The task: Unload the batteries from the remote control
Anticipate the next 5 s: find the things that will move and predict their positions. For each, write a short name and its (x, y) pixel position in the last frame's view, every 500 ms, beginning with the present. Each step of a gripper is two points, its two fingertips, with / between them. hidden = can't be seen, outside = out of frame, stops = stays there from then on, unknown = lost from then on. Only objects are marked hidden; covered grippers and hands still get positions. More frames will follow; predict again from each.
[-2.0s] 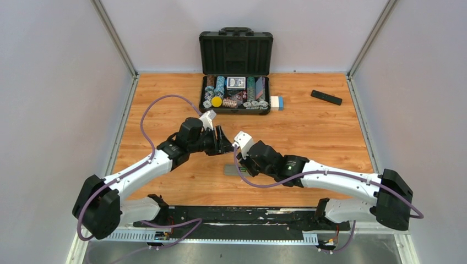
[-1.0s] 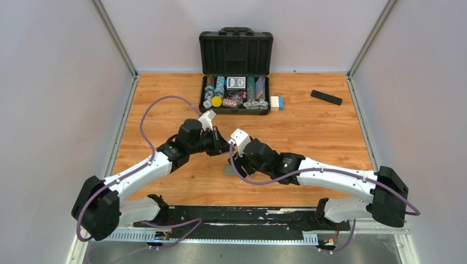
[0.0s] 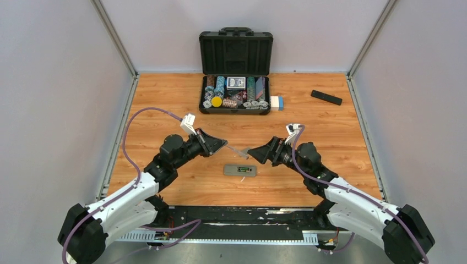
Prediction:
thin screwdriver: (231, 148) (233, 142) (235, 141) (235, 141) (237, 141) (241, 153) (243, 164) (244, 164) stops
robot's left gripper: (226, 140)/(226, 140) (226, 134)/(226, 134) (229, 133)/(229, 133) (228, 133)/(228, 133) (221, 134)/(232, 134) (224, 139)/(236, 148) (234, 156)/(237, 167) (236, 161)/(238, 167) (239, 165)/(239, 165) stops
robot's right gripper: (248, 151)/(259, 151) (244, 151)/(250, 150) (241, 149)/(243, 148) (242, 146)/(242, 145) (246, 145)/(247, 144) (247, 156)/(248, 154) (249, 165)/(249, 162) (249, 165)/(250, 163) (250, 165)/(250, 163) (248, 169)/(249, 159) (246, 164)/(246, 158)

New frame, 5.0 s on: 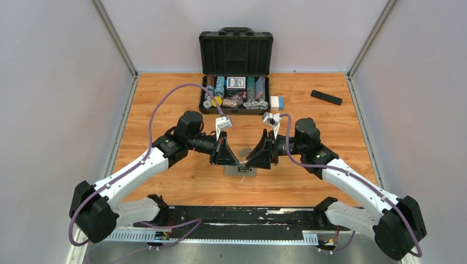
robot's left gripper: (239, 164)/(239, 164) (240, 164)/(240, 164) (240, 163)/(240, 163) (240, 162)/(240, 162) (240, 161)/(240, 161) (240, 161)/(240, 161) (236, 151)/(241, 159) (218, 140)/(233, 146) (210, 153)/(227, 157) (213, 159)/(228, 162) (218, 163)/(232, 165)
robot's right gripper: (245, 164)/(245, 158) (245, 165)/(245, 162) (245, 164)/(245, 160) (245, 161)/(246, 157) (247, 159)/(247, 157) (246, 159)/(246, 158) (247, 160)/(247, 159) (248, 156)/(250, 155) (248, 162)/(251, 161) (252, 164)/(255, 163) (252, 164)/(255, 163)

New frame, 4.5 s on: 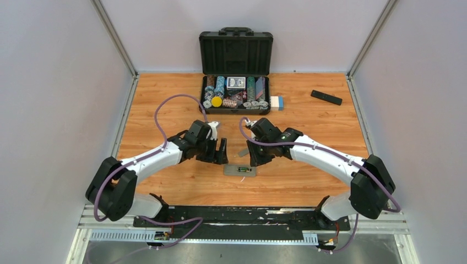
robot's left gripper: (212, 159)/(227, 162) (218, 163)/(232, 165) (217, 159)/(232, 161) (215, 163)/(230, 166) (219, 165)/(231, 169) (221, 166)/(232, 168) stops

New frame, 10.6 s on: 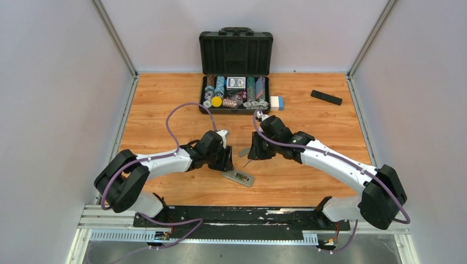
robot's left gripper: (225, 167)/(234, 169) (221, 168)/(233, 171) (220, 167)/(232, 170) (219, 168)/(231, 171) (219, 171)/(231, 174) (218, 172)/(231, 174) (220, 178)/(232, 179) (223, 177)/(233, 178) stops
robot's right gripper: (249, 157)/(252, 157) (250, 156)/(253, 156) (244, 172)/(247, 171) (245, 173)/(248, 172) (247, 168)/(249, 168) (248, 163)/(251, 162) (252, 157)/(254, 157) (251, 159)/(254, 159) (251, 161)/(254, 161) stops

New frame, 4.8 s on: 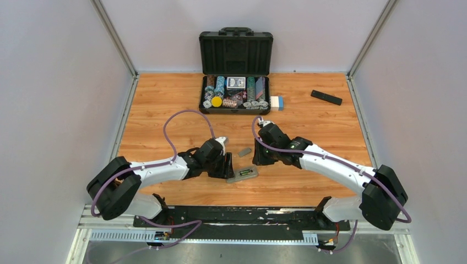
green and black battery: (246, 173) (246, 173) (245, 174) (245, 174) (245, 174) (245, 174) (245, 173) (244, 173) (242, 178) (240, 189) (239, 198)

